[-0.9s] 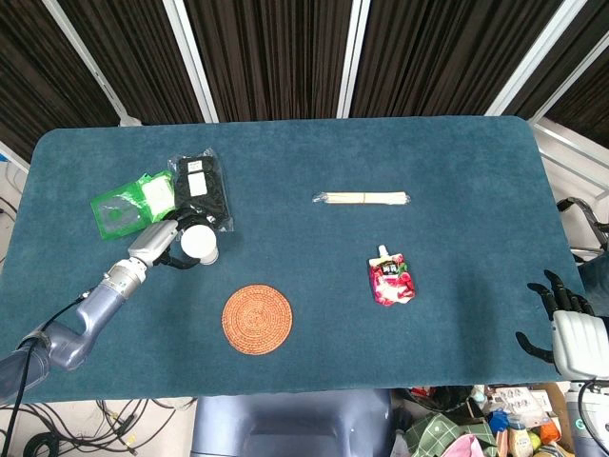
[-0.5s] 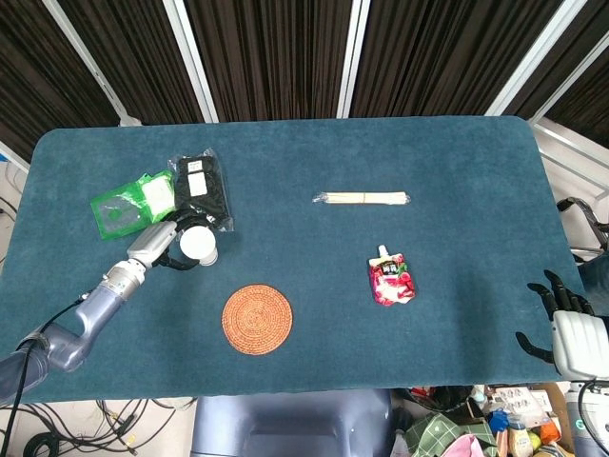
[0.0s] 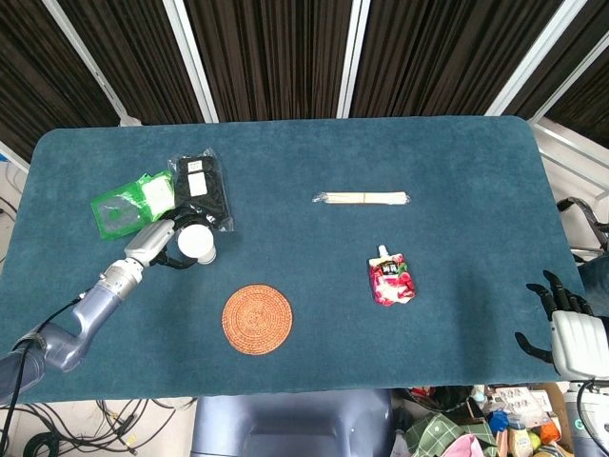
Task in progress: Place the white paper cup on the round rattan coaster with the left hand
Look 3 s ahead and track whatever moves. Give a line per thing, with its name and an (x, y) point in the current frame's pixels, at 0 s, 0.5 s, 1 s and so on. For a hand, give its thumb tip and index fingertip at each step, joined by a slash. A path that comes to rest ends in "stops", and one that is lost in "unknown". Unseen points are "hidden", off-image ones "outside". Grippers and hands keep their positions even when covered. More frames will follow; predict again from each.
white paper cup: (197, 244) (198, 246) (249, 282) (263, 299) (258, 309) (255, 317) (255, 318)
left robot hand: (197, 260)/(213, 225) (198, 262)/(214, 227) (243, 300)/(264, 260) (258, 317)/(280, 278) (252, 327)/(275, 289) (241, 336)/(271, 280) (197, 314)/(222, 249)

